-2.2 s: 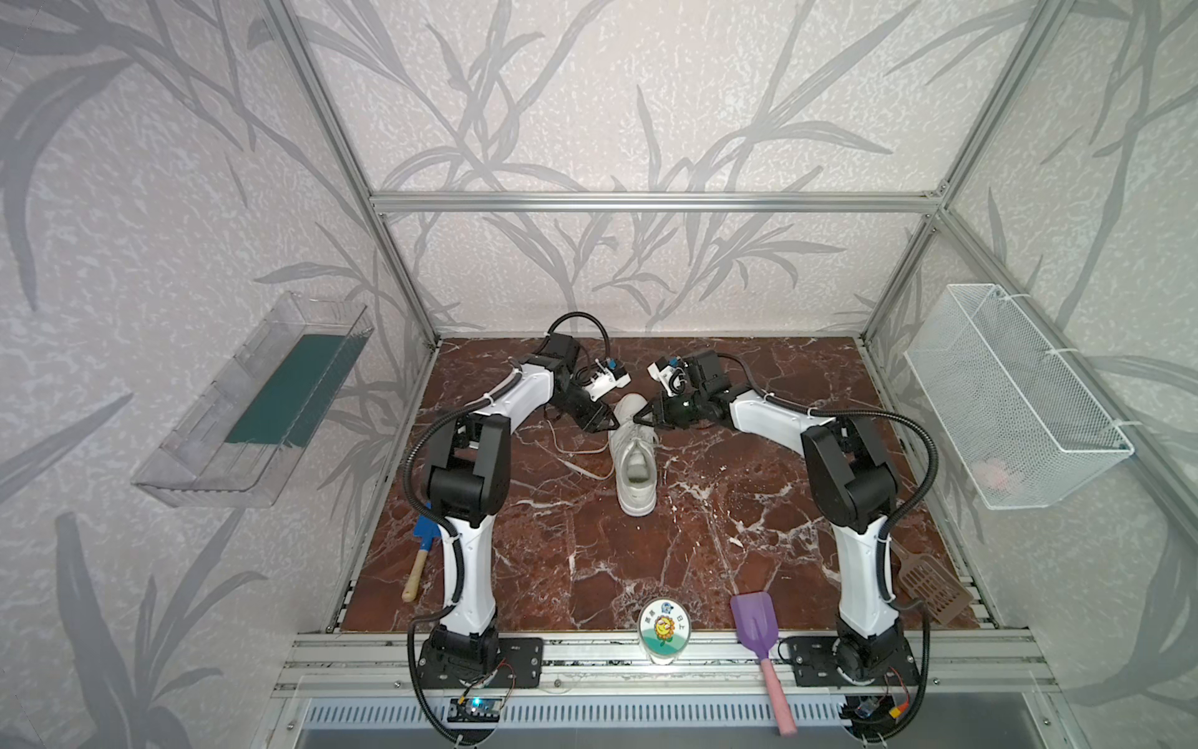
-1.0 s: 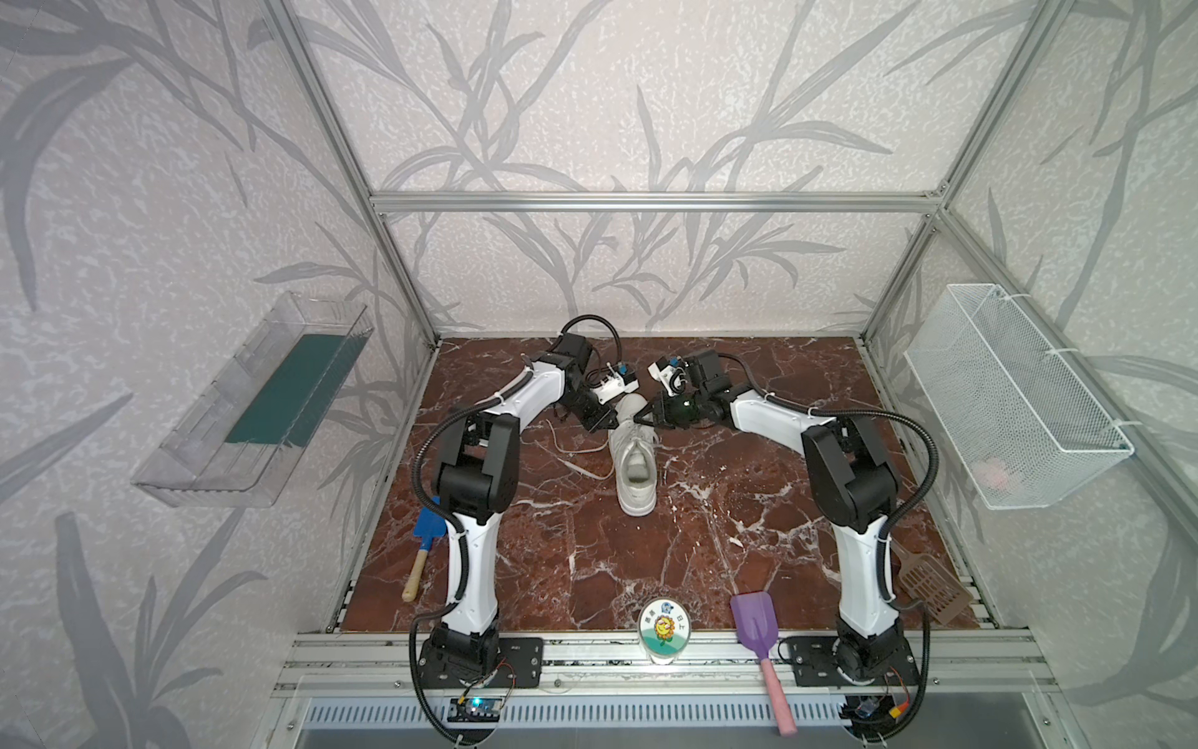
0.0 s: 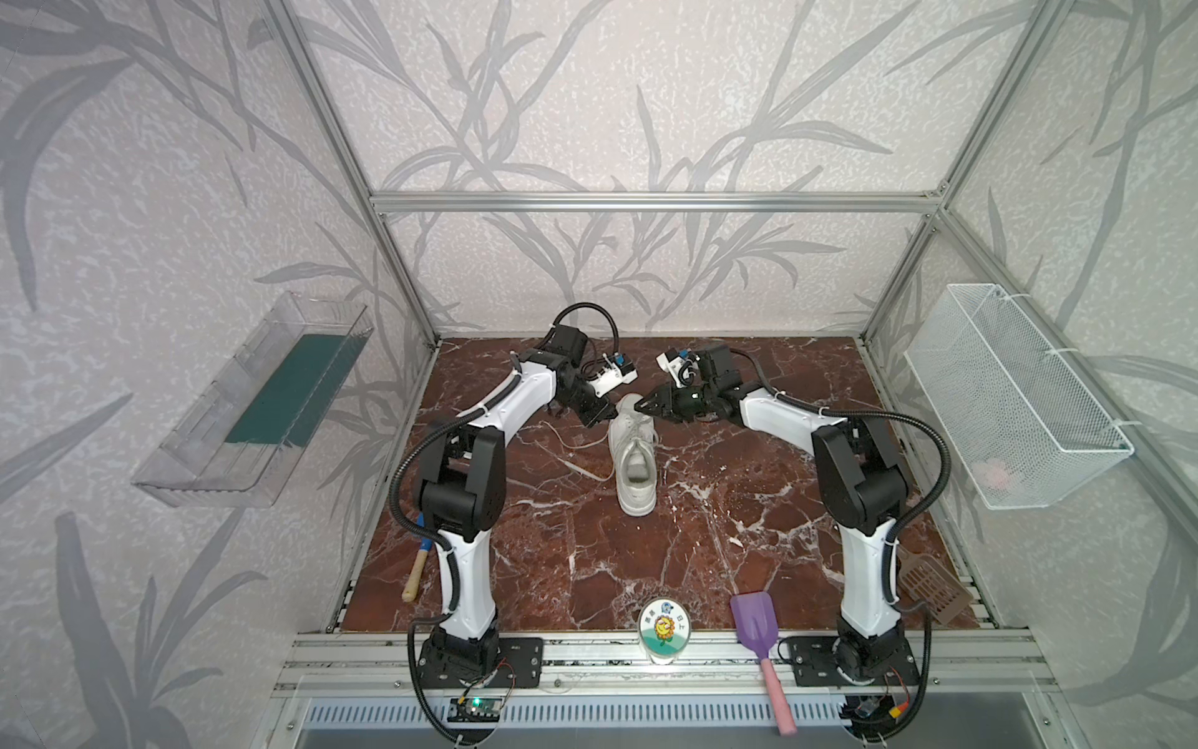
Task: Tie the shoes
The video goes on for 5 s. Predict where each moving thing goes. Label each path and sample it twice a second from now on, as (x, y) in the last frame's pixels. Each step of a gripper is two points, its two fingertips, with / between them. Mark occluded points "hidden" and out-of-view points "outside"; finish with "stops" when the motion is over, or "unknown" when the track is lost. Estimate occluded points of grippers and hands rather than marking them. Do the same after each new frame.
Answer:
left gripper: (614, 418)/(618, 414) (620, 422)/(624, 418) (623, 425)/(627, 421) stops
right gripper: (633, 404)/(636, 410) (663, 427)/(665, 434) (664, 434)/(666, 443) (660, 434)/(662, 444) (658, 434)/(659, 444) (657, 433)/(659, 442) (655, 431)/(657, 440) stops

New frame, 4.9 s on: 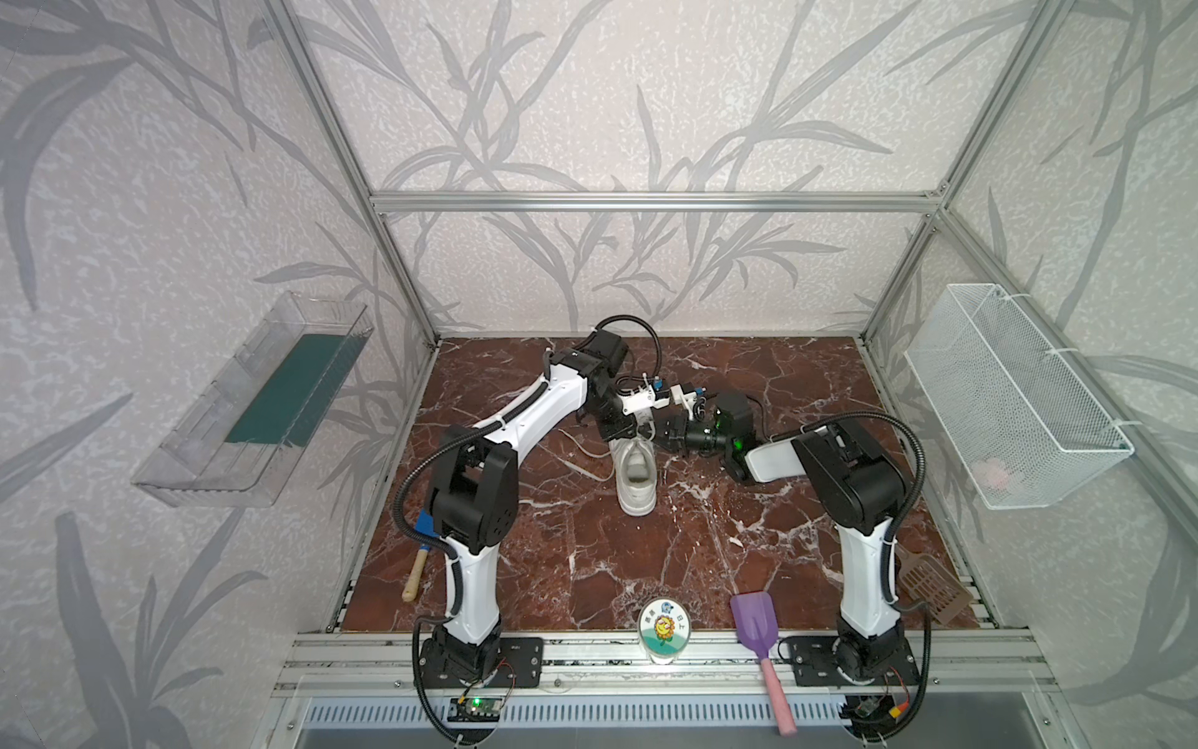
left gripper: (633, 434)/(636, 431) (620, 403)/(625, 395) (632, 410)/(636, 402) (639, 410)/(643, 403) (647, 420)/(653, 413) (646, 423)/(651, 416) (648, 423)/(651, 418) (648, 423)/(651, 419) (646, 416)/(648, 412) (638, 407)/(640, 404) (634, 404)/(636, 400)

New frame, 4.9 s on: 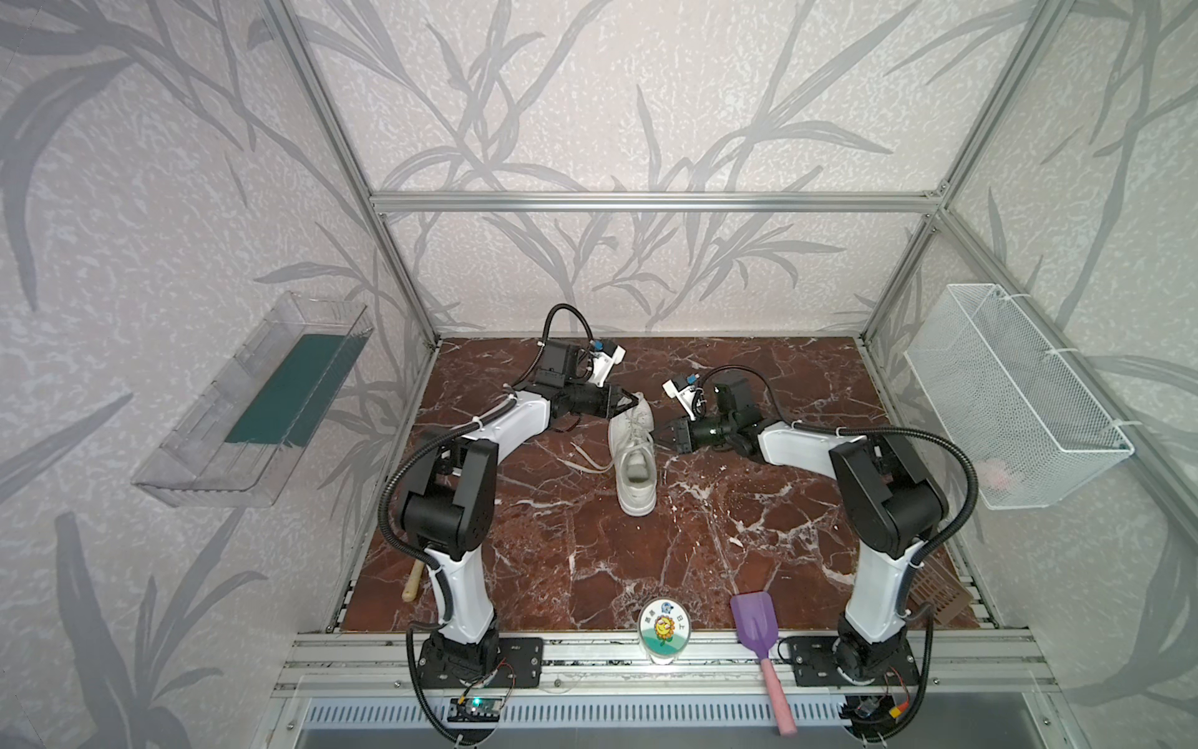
left gripper: (636, 404)/(638, 401) (627, 403)/(628, 400) (618, 406)/(620, 403) (612, 406)/(614, 403) (605, 407)/(607, 403) (596, 410)/(598, 406) (587, 410)/(589, 406) stops
right gripper: (661, 434)/(663, 440) (666, 434)/(668, 440) (672, 434)/(674, 440) (678, 434)/(679, 440) (684, 435)/(686, 441) (689, 441)/(691, 446) (693, 444)/(695, 449) stops

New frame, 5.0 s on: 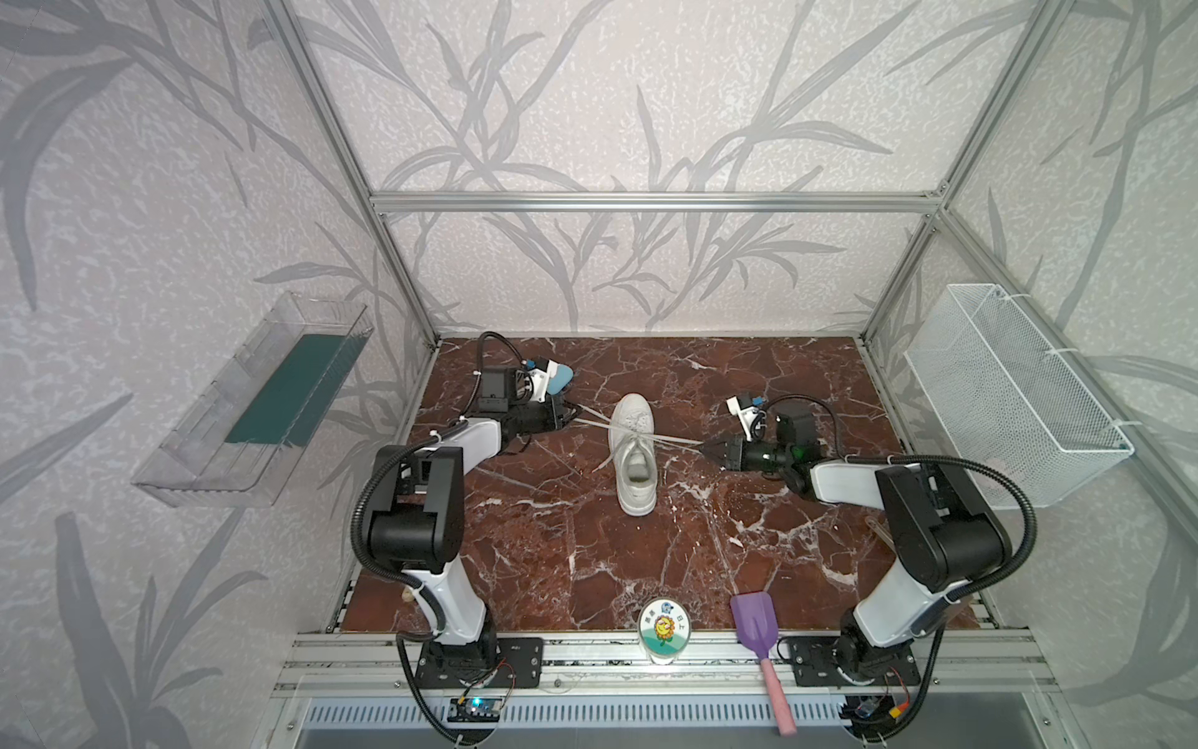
left gripper: (578, 412)/(580, 408) (586, 423)/(588, 414) (589, 440)/(591, 431) (597, 457)/(599, 448) (597, 468)/(599, 459) (603, 476)/(605, 466) (605, 477)/(606, 468) (599, 481)/(601, 470) stops
right gripper: (700, 446)/(702, 451) (694, 444)/(696, 453) (696, 436)/(699, 446) (681, 404)/(687, 414) (666, 386)/(672, 393) (659, 391)/(665, 399) (655, 395)/(661, 403) (648, 395)/(653, 404) (622, 406)/(629, 414) (610, 423)/(620, 429) (611, 423)/(618, 429)

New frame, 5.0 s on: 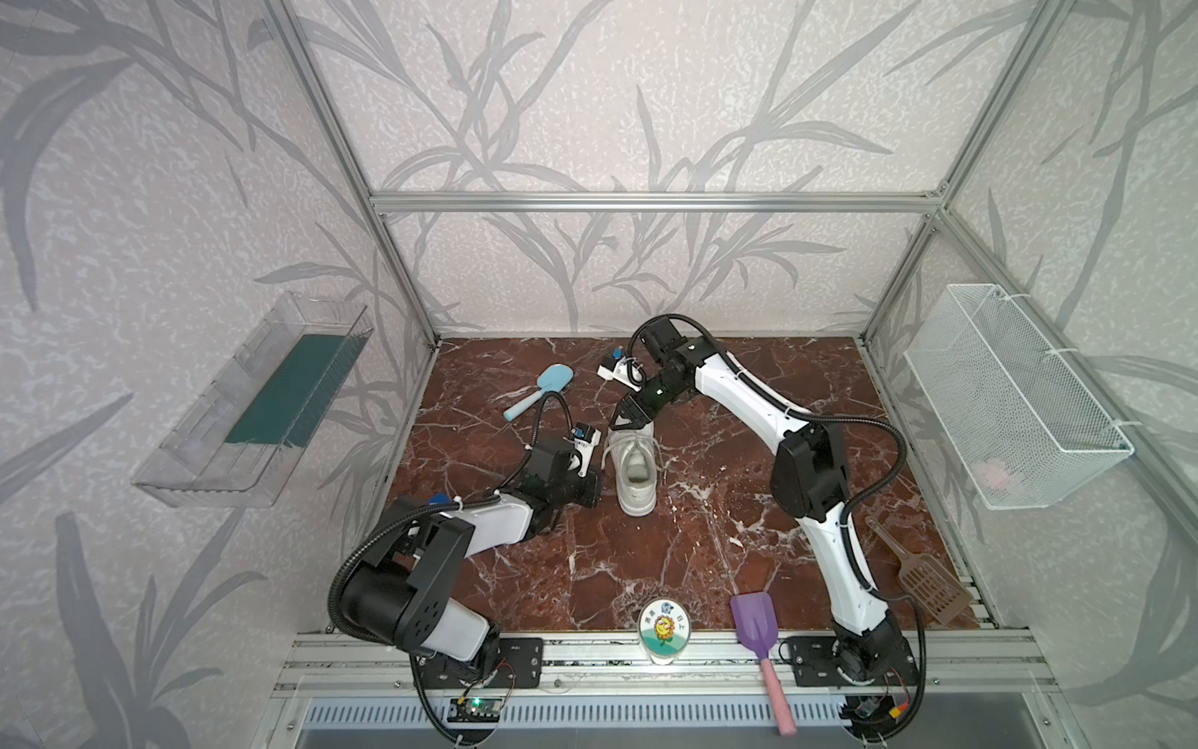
left gripper: (601, 491)/(603, 479) (605, 489)/(606, 477) (605, 491)/(608, 481) (606, 490)/(609, 481) (608, 482)/(611, 474) (610, 468)/(612, 461) (614, 443)/(615, 438) (619, 421)/(621, 417) (631, 415)/(633, 411) stops
right gripper: (610, 423)/(618, 429) (614, 427)/(620, 431) (616, 431)/(622, 435) (618, 434)/(624, 438) (620, 432)/(625, 436) (621, 431)/(624, 434) (621, 431)/(625, 435) (623, 432)/(627, 436) (626, 438)/(630, 442) (631, 437)/(636, 443) (639, 420)/(645, 427)

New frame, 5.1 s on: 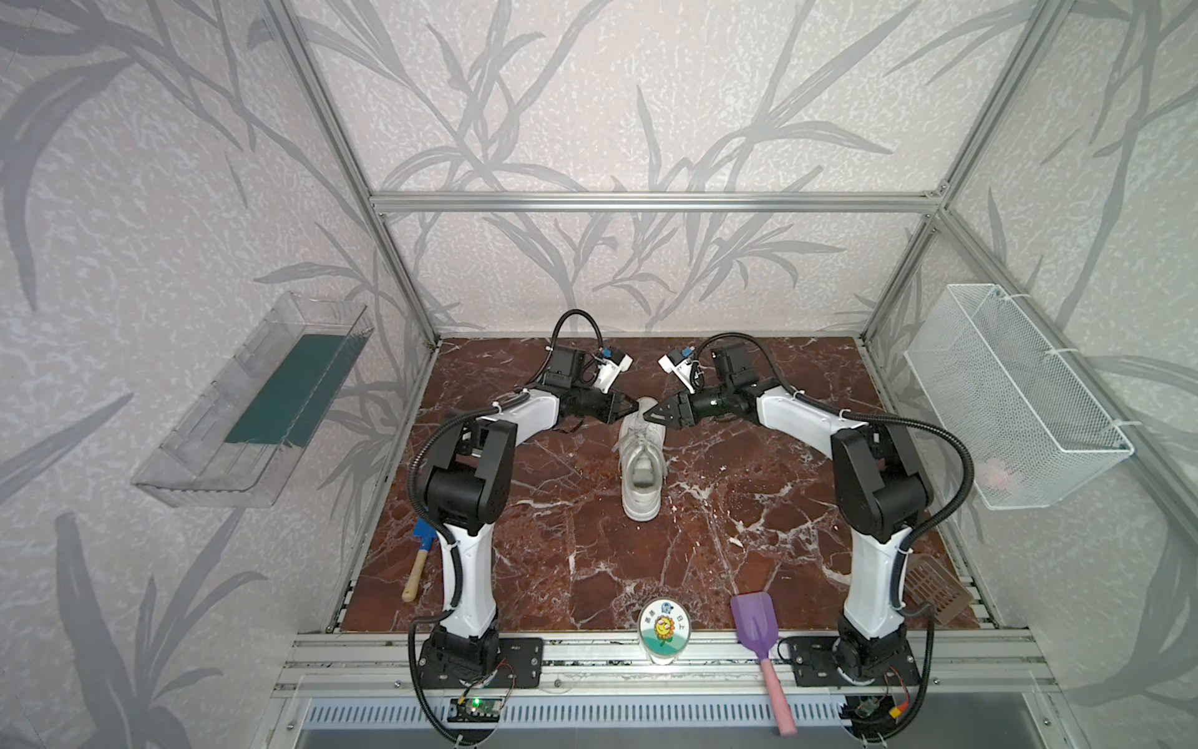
left gripper: (638, 408)/(640, 404) (642, 406)/(644, 403) (644, 399)/(646, 395) (636, 412)/(639, 406) (625, 430)/(628, 423) (625, 447)/(632, 434) (631, 443)/(637, 431) (630, 442)/(635, 434) stops
right gripper: (642, 414)/(648, 421) (636, 410)/(642, 418) (635, 412)/(638, 418) (643, 422)/(646, 427) (649, 417)/(652, 423) (651, 416)/(653, 421) (651, 417)/(653, 422) (653, 419)/(655, 424) (656, 422)/(658, 428) (668, 423)/(670, 429) (680, 423)/(681, 429)

